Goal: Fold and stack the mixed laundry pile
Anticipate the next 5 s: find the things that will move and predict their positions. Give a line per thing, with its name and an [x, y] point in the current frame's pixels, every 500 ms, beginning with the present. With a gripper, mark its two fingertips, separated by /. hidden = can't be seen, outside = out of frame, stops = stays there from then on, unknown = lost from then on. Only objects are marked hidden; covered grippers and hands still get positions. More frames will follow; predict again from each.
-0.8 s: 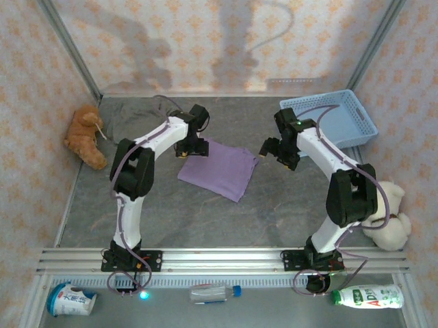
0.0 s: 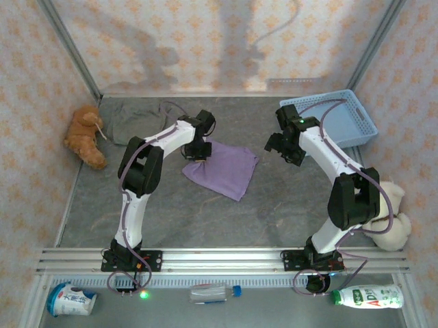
folded purple cloth: [220, 169] [208, 145] [199, 138] [188, 131] [172, 122] [157, 113] [152, 115] [146, 116] [142, 117] stops
robot's left gripper: [201, 160]/[201, 160] [191, 131]/[191, 131] [186, 128]/[186, 128] [165, 105]/[165, 105] [148, 95]/[148, 95] [145, 92]/[145, 92] [94, 97]/[118, 97] [111, 123]/[135, 117] [125, 161]/[150, 155] [126, 156]/[150, 152] [127, 157]/[151, 153]
robot's right gripper: [272, 151]/[292, 160] [276, 153]/[296, 162] [275, 151]/[295, 160] [275, 156]/[295, 165] [270, 154]/[291, 166] [267, 155]/[288, 166] [265, 156]/[286, 167] [267, 149]/[289, 157] [284, 155]/[307, 156] [295, 153]/[318, 158] [297, 151]/[320, 156]

